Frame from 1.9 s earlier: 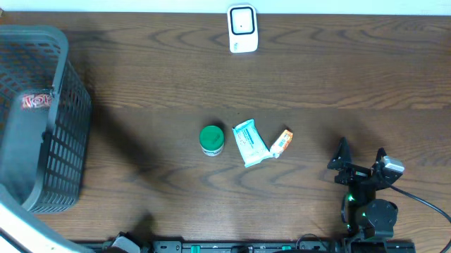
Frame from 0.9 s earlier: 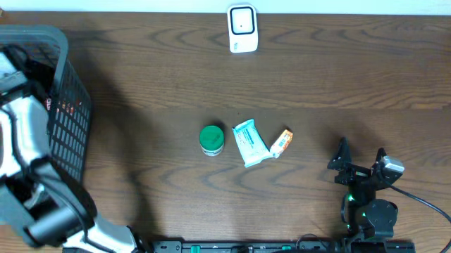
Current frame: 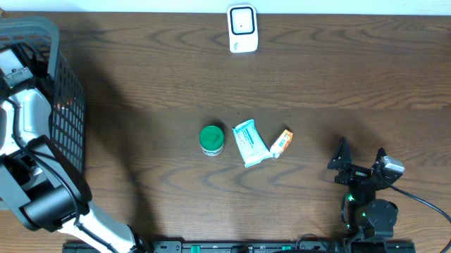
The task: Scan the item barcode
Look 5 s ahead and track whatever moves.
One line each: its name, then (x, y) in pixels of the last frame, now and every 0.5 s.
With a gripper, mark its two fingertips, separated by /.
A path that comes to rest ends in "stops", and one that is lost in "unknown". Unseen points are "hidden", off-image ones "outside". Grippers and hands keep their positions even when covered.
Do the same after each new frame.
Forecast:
red candy bar: (45, 101) (44, 100) (44, 100) hidden hidden hidden (52, 116) (45, 121) (55, 112) (129, 117) (190, 122)
robot's left gripper: (34, 98)/(39, 70) outside (6, 123)/(11, 94) (25, 118)/(31, 91) (35, 112)/(42, 87) (37, 109)/(42, 96) (40, 119)/(41, 118) (13, 117)/(14, 115) (38, 73)/(39, 72) (166, 100)/(168, 99) (179, 109)/(180, 109)

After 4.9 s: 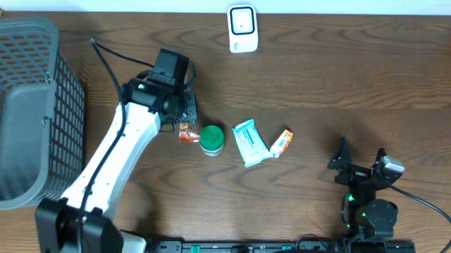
red candy bar: (189, 121) (194, 127) (198, 134) (201, 136) stops
white jar with green lid: (211, 141) (213, 141) (215, 141) (220, 142) (227, 143) stops
robot's left gripper: (184, 111)/(185, 111) (175, 119)/(176, 119) (193, 131)/(194, 131) (187, 134)/(212, 136) (164, 97)/(195, 101) (147, 104)/(181, 107) (146, 108)/(181, 112) stops
robot's right gripper: (345, 139)/(379, 148) (345, 139)/(379, 148) (345, 139)/(379, 148) (346, 138)/(379, 148) (332, 141)/(362, 147) (310, 155)/(324, 148) (310, 159)/(317, 149) (327, 159)/(312, 189) (331, 132)/(311, 159) (309, 132)/(294, 163) (286, 125)/(276, 157)

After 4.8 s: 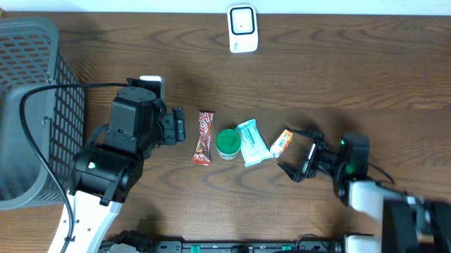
small orange packet: (281, 143) (281, 143) (280, 143) (279, 141) (278, 140) (277, 139) (276, 139) (276, 139) (276, 136) hidden hidden
robot's right gripper: (290, 131)/(279, 163) (285, 127)/(276, 157) (285, 118)/(276, 146) (294, 126)/(288, 135) (311, 127)/(335, 139) (317, 129)/(353, 126) (281, 146)/(309, 129) (269, 150)/(294, 129) (274, 142)/(292, 129) (281, 134)/(284, 132) (268, 122)/(268, 122)

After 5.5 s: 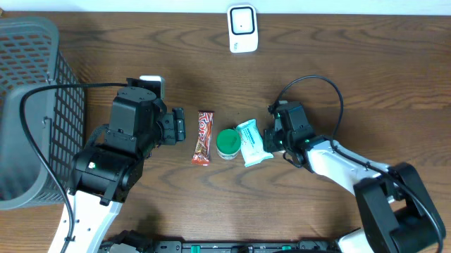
robot's right gripper: (266, 134)/(266, 134) (296, 144)/(296, 144) (269, 152)/(269, 152) (291, 157)/(291, 157) (288, 148)/(305, 148) (265, 121)/(301, 125) (274, 129)/(307, 136) (276, 133)/(309, 137) (278, 138)/(310, 141) (286, 132)/(302, 133) (281, 129)/(297, 131)

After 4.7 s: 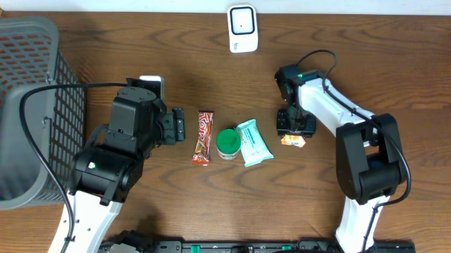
small orange packet: (293, 138) (285, 133) (280, 143) (266, 110) hidden hidden hidden (405, 56) (424, 119) (429, 122) (429, 122)
robot's right gripper: (286, 135)/(301, 137) (276, 130)/(292, 133) (271, 143)/(287, 148) (257, 103)/(270, 105) (252, 11)/(269, 13) (238, 7)/(254, 10) (265, 23)/(276, 24) (411, 54)/(424, 57) (418, 110)/(450, 125) (328, 65)/(359, 82) (248, 94)/(278, 111)

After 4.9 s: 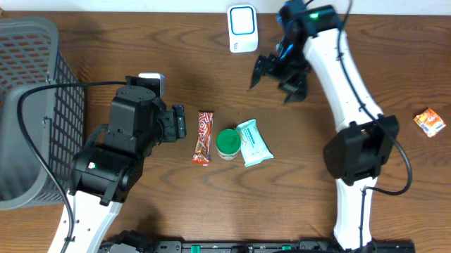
white jar with green lid: (228, 143) (228, 143) (228, 143) (228, 143) (230, 147) (231, 149) hidden (240, 153) (252, 150) (254, 146) (241, 84)
robot's left gripper: (147, 105)/(182, 107) (127, 119)/(165, 122) (110, 135)/(149, 137) stops
robot's right gripper: (254, 84)/(286, 98) (218, 112)/(243, 136) (215, 127)/(238, 153) (211, 136)/(228, 162) (221, 142)/(236, 168) (223, 145)/(238, 167) (222, 149)/(235, 163) (219, 159)/(239, 165) (238, 155)/(259, 162) (241, 150)/(260, 157) (229, 83)/(248, 86)

